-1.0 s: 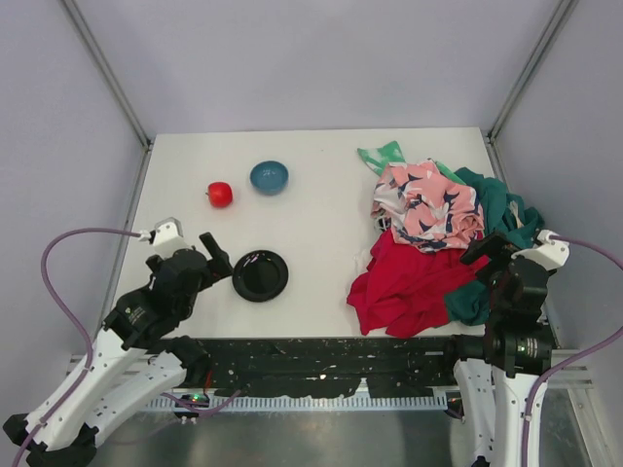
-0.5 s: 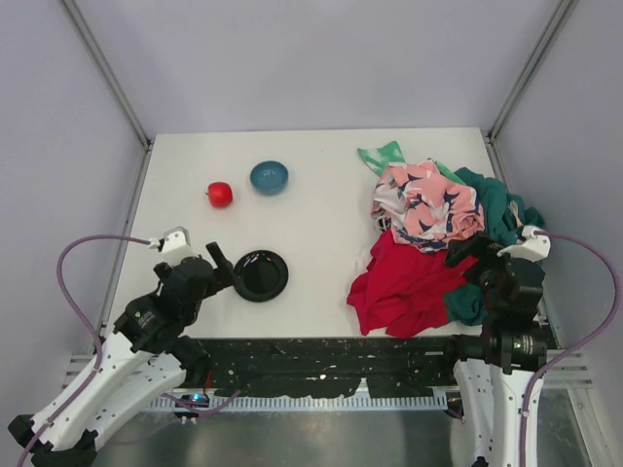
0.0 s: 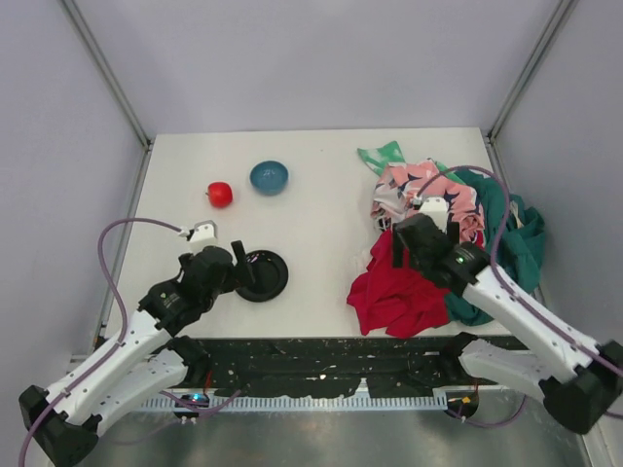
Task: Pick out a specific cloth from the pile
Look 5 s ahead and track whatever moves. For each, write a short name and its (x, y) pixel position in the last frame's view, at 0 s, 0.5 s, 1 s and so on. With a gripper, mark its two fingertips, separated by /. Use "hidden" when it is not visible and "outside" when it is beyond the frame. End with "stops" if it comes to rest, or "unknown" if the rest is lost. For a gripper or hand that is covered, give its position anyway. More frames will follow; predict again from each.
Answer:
black cloth: hidden hidden hidden hidden (408, 219) (404, 220) (400, 220) (386, 221) (284, 192) (195, 221) (191, 247)
pink patterned cloth: (427, 205) (429, 199) (427, 192) (489, 196) (569, 202) (562, 205) (555, 207) (545, 212) (541, 222) (537, 228) (536, 229)
red cloth: (411, 283) (408, 281) (409, 273) (438, 259) (474, 242) (470, 244) (465, 245) (458, 248) (446, 258) (437, 263) (437, 263)
green tie-dye cloth: (407, 167) (407, 167) (407, 167) (407, 167) (407, 167) (409, 168) (410, 168) (413, 169) (417, 175) stops
dark teal cloth: (494, 245) (494, 245) (494, 245) (491, 250) (487, 257) (486, 258) stops
white cloth: (376, 261) (376, 261) (379, 254) (410, 232) (447, 207) (442, 209) (436, 211) (426, 215) (415, 221) (409, 225) (409, 225)
left gripper: (237, 243)/(184, 258) (234, 243)/(181, 259) (229, 242)/(176, 260) (241, 230)/(190, 246) (257, 215)/(208, 229) (302, 219)/(268, 227) (348, 224)/(328, 225) (376, 222)/(369, 219) (254, 173)/(248, 180) (184, 182)/(175, 187) (177, 230)/(168, 234)
right gripper: (397, 266)/(453, 248) (398, 247)/(412, 245) (413, 230)/(424, 228) (465, 215)/(473, 212) (525, 200)/(532, 197) (520, 204)/(528, 200) (515, 208)/(523, 204) (507, 216)/(515, 211) (478, 229)/(505, 234) (458, 237)/(513, 250) (462, 240)/(515, 259)

